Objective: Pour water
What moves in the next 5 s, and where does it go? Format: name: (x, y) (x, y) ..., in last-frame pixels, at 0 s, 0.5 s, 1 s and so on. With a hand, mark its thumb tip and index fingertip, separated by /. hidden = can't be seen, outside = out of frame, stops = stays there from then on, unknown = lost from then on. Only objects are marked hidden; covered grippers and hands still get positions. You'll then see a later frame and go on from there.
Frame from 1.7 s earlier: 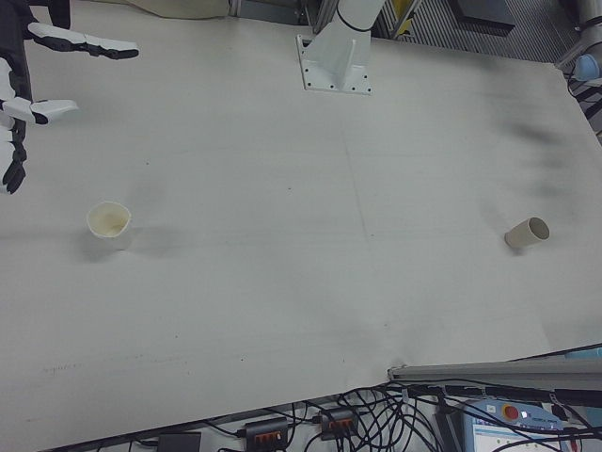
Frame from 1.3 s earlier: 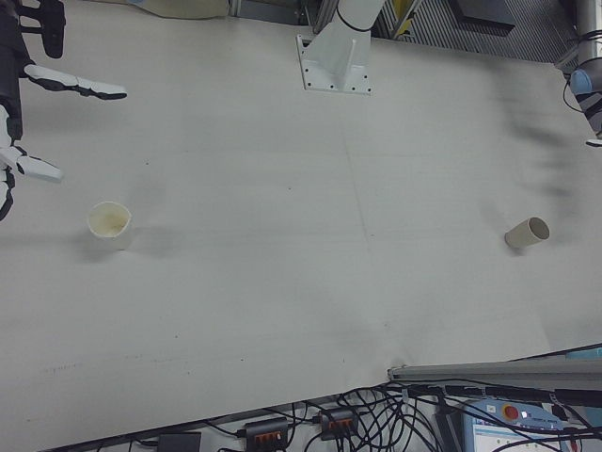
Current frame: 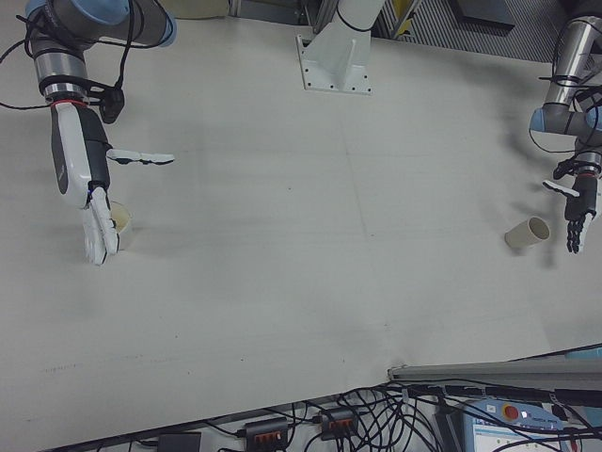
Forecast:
beige paper cup: (527, 233) (527, 233) (527, 233) (527, 233) (527, 233) (527, 233) (527, 232) (530, 229) (534, 229) (537, 227) (536, 223)
left robot hand: (174, 159)/(114, 252) (118, 146)/(35, 243) (87, 140)/(3, 240) (72, 140)/(0, 240) (70, 140)/(0, 240) (69, 140)/(0, 239) (67, 140)/(0, 239) (65, 140)/(0, 239) (63, 139)/(0, 239) (67, 147)/(5, 242) (80, 166)/(17, 252)
right robot hand: (544, 183)/(579, 250) (540, 184)/(573, 255) (533, 189)/(567, 259) (523, 196)/(562, 263) (518, 201)/(552, 262) (514, 205)/(541, 261) (509, 210)/(532, 255) (509, 216)/(527, 238) (513, 223)/(528, 237) (515, 225)/(528, 235) (515, 221)/(527, 231)

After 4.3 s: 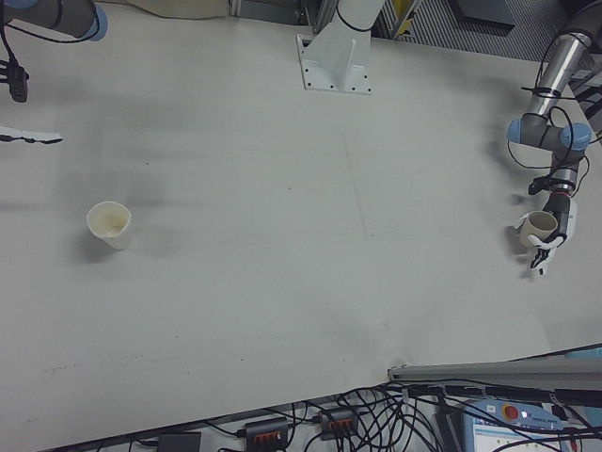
white paper cup: (111, 226) (111, 226) (111, 226) (111, 226) (112, 225) (114, 225) (117, 223) (113, 207) (128, 169) (158, 121) (203, 107)
beige paper cup: (537, 229) (536, 225) (536, 221) (536, 218) (537, 218) (537, 217) (538, 217) (536, 214) (508, 209) (460, 202) (426, 196)
left robot hand: (62, 138)/(0, 238) (75, 158)/(12, 248) (87, 177)/(24, 257) (103, 192)/(46, 266) (122, 201)/(79, 273) (132, 207)/(106, 271) (128, 206)/(123, 254) (123, 189)/(121, 244) (132, 151)/(137, 211) (152, 104)/(170, 162) (195, 90)/(218, 145)
right robot hand: (515, 227)/(529, 236) (515, 223)/(528, 233) (515, 218)/(526, 229) (515, 215)/(526, 227) (516, 215)/(527, 226) (517, 214)/(528, 225) (518, 214)/(528, 224) (516, 211)/(526, 222) (487, 206)/(495, 217) (440, 199)/(444, 210) (408, 192)/(408, 203)

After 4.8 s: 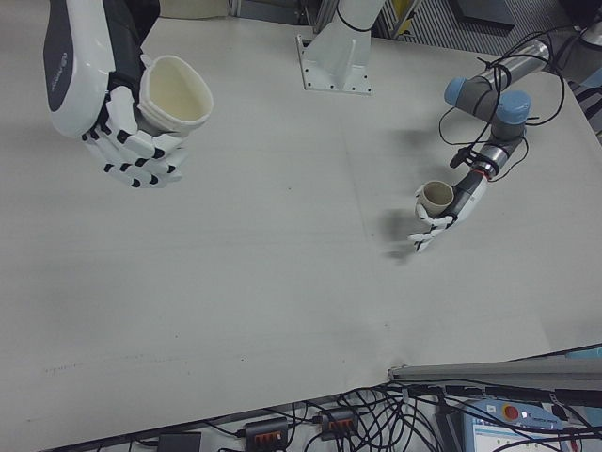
white paper cup: (173, 96) (234, 117) (295, 139) (304, 148) (248, 142) (212, 137) hidden hidden hidden hidden (5, 271)
beige paper cup: (435, 199) (417, 193) (398, 187) (397, 184) (417, 184) (448, 188) (497, 197) (533, 205) (533, 212) (536, 218) (543, 220)
left robot hand: (162, 80)/(186, 137) (228, 100)/(250, 154) (294, 121)/(314, 170) (304, 128)/(321, 180) (245, 119)/(258, 182) (207, 113)/(218, 183) outside outside outside outside outside
right robot hand: (417, 195)/(418, 206) (399, 189)/(398, 201) (381, 182)/(379, 195) (380, 179)/(378, 191) (401, 178)/(400, 190) (431, 182)/(433, 193) (478, 191)/(485, 203) (512, 201)/(523, 212) (514, 208)/(525, 220) (518, 214)/(528, 226) (524, 218)/(533, 229)

